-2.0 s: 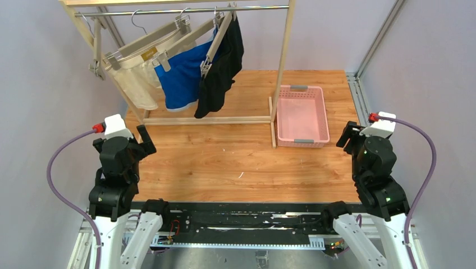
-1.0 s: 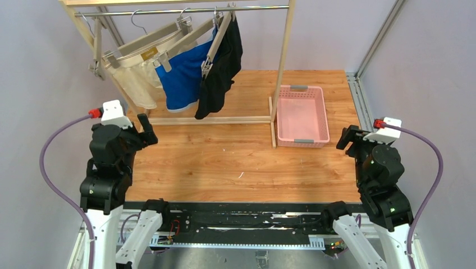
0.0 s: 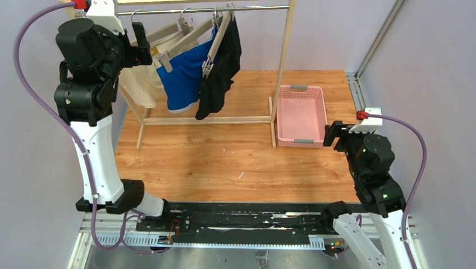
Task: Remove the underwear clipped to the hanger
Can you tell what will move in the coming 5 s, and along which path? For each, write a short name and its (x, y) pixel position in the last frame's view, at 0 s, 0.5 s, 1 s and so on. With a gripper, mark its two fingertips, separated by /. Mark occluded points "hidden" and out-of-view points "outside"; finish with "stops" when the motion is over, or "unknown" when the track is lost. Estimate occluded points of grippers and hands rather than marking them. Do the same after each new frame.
cream underwear: (144, 73) (144, 72) (148, 70) (152, 69) (156, 68) (157, 69) (158, 67) (156, 68) (152, 78) (158, 75) (161, 82)
wooden clip hanger: (148, 40) (147, 40) (151, 39) (155, 37) (157, 37) (150, 38) (150, 36) (148, 36) (145, 42) stops
robot's left gripper: (115, 43)/(147, 43) (106, 50)/(138, 49) (109, 38)/(140, 41) (122, 42)/(150, 45) (135, 54)/(154, 55) (136, 53)/(150, 54) (141, 49)/(146, 49) (140, 44)/(145, 44) (134, 36)/(134, 36) (132, 37)/(140, 37) (139, 39)/(150, 38)
robot's right gripper: (327, 125)/(349, 125) (322, 126)/(344, 125) (320, 126)/(341, 125) (317, 126)/(338, 124) (316, 127)/(336, 125) (315, 127)/(335, 125) (315, 128)/(334, 125) (313, 129)/(332, 126) (311, 130)/(330, 127) (311, 130)/(329, 127) (308, 131)/(326, 127)

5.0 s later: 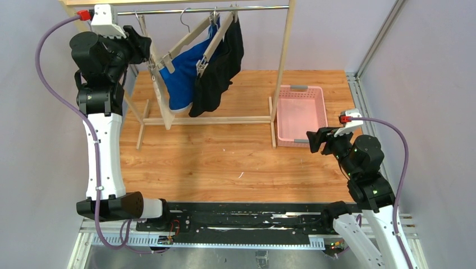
cream underwear: (161, 82) (163, 70) (160, 65) (161, 62) (157, 66) (155, 72) (155, 106) (179, 146) (203, 156) (233, 165) (227, 165)
wooden clip hanger: (149, 43) (148, 42) (148, 41) (146, 40) (145, 43) (138, 49) (146, 82) (175, 121) (206, 138) (230, 146) (233, 145)
blue underwear: (188, 73) (192, 70) (193, 69) (195, 70) (194, 69) (195, 71) (194, 70) (195, 71) (194, 67) (196, 69) (198, 64)
robot's left gripper: (139, 39)/(150, 38) (146, 50)/(150, 49) (146, 51)/(147, 51) (145, 46)/(145, 46) (144, 52)/(145, 52) (136, 56)/(137, 56) (145, 91)/(145, 91) (177, 133)/(178, 134) (204, 155)/(204, 155) (219, 154)/(219, 155) (220, 155)/(220, 155)
robot's right gripper: (308, 131)/(326, 127) (308, 131)/(327, 127) (308, 132)/(327, 127) (306, 133)/(324, 129) (306, 133)/(324, 129) (304, 134)/(322, 129) (297, 133)/(314, 129) (287, 112)/(303, 109) (274, 112)/(288, 104) (266, 135)/(269, 122) (263, 135)/(264, 121)

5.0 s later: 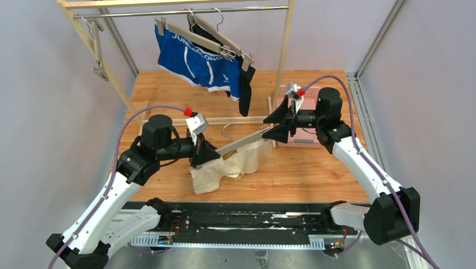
cream underwear: (227, 165) (227, 171) (215, 176) (218, 172) (221, 160) (221, 162) (224, 160) (227, 160) (226, 160) (226, 158) (230, 158)
wooden clip hanger: (234, 145) (234, 144) (236, 139) (239, 131) (236, 111) (241, 110) (243, 109) (245, 107) stops
robot's left gripper: (220, 155)/(220, 155) (220, 154)/(220, 155) (220, 149)/(220, 150) (224, 143)/(225, 143) (221, 126)/(221, 127) (226, 126)/(226, 126) (229, 125)/(229, 126) (230, 124)/(230, 124) (230, 124)/(230, 125) (229, 123)/(230, 124) (219, 121)/(225, 131)
robot's right gripper: (262, 135)/(263, 122) (259, 132)/(259, 129) (260, 129)/(264, 115) (265, 118)/(273, 109) (263, 125)/(273, 112) (253, 121)/(257, 105) (254, 115)/(254, 97) (247, 112)/(246, 95) (241, 108)/(240, 97) (240, 104)/(239, 102) (243, 107)/(242, 104)

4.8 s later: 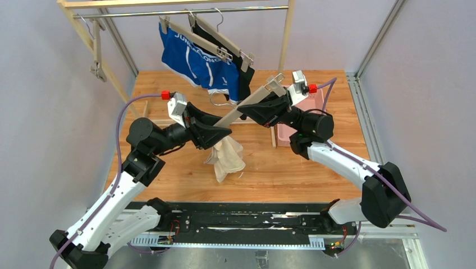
cream underwear: (227, 158) (233, 158) (236, 176) (237, 176) (237, 176) (237, 176) (237, 176) (237, 176) (233, 178) (234, 178) (268, 148)
wooden clip hanger: (243, 108) (251, 110) (251, 107) (251, 106) (243, 104) (218, 103) (174, 109) (159, 115) (167, 109) (167, 104) (156, 88)
robot's left gripper: (227, 121)/(231, 129) (215, 123)/(220, 131) (221, 127)/(224, 132) (228, 122)/(230, 128) (233, 131)/(233, 132) (215, 125)/(215, 126) (163, 138)/(164, 139) (156, 141)/(157, 141) (166, 134)/(167, 134) (167, 125)/(168, 125) (151, 113)/(152, 113)
robot's right gripper: (238, 105)/(238, 103) (245, 108)/(245, 105) (244, 106)/(244, 103) (243, 106)/(243, 103) (242, 106)/(242, 102) (239, 117)/(242, 99) (235, 149)/(245, 132) (242, 181)/(250, 165) (239, 184)/(244, 177) (243, 181)/(244, 180) (281, 140)/(282, 139)

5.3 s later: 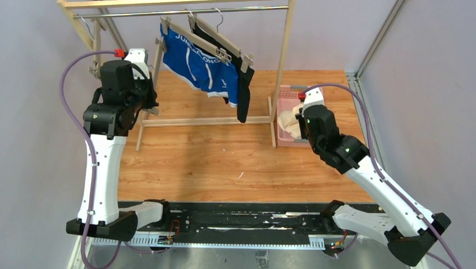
cream underwear: (292, 121) (302, 108) (303, 124) stops
wooden clip hanger: (155, 73) (147, 62) (141, 52) (131, 44) (128, 40) (128, 41) (130, 42) (133, 46) (130, 40) (127, 43) (125, 43)
robot's left gripper: (154, 94)/(154, 94) (147, 84)/(147, 84) (140, 75)/(141, 75) (134, 64)/(134, 64) (129, 58)/(130, 58) (133, 57)/(134, 57) (130, 56)/(141, 55) (109, 57)/(125, 55) (151, 54)/(162, 55) (179, 36)/(193, 38) (183, 37)/(197, 39)
robot's right gripper: (306, 120)/(308, 120) (315, 107)/(317, 107) (306, 121)/(315, 120) (307, 116)/(323, 115) (307, 115)/(324, 113) (306, 116)/(323, 114) (305, 115)/(323, 113) (301, 112)/(319, 109) (294, 112)/(314, 107) (288, 117)/(307, 110) (287, 119)/(306, 112)

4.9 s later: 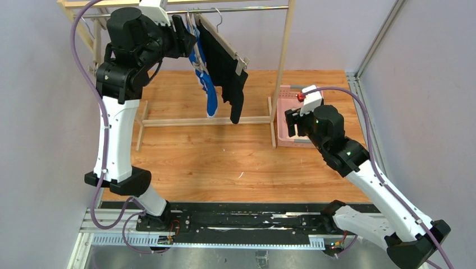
blue underwear: (204, 69) (201, 66) (201, 58) (187, 56) (184, 70) (187, 109) (201, 155) (215, 162) (225, 166) stops
wooden clip hanger: (196, 42) (193, 41) (188, 40) (180, 39) (175, 49) (183, 85) (199, 133) (215, 144) (224, 144) stops
robot's left gripper: (182, 36)/(196, 38) (188, 44)/(202, 45) (189, 50)/(190, 50) (179, 48)/(179, 48) (171, 58)/(172, 58) (173, 111)/(173, 111) (191, 147)/(192, 147) (204, 154)/(204, 154) (210, 155)/(210, 155) stops
robot's right gripper: (287, 118)/(306, 111) (287, 121)/(305, 114) (286, 122)/(304, 114) (283, 125)/(302, 116) (283, 124)/(301, 116) (281, 125)/(301, 115) (276, 122)/(295, 113) (264, 127)/(274, 112) (259, 131)/(262, 115) (259, 132)/(262, 117) (258, 132)/(260, 119)

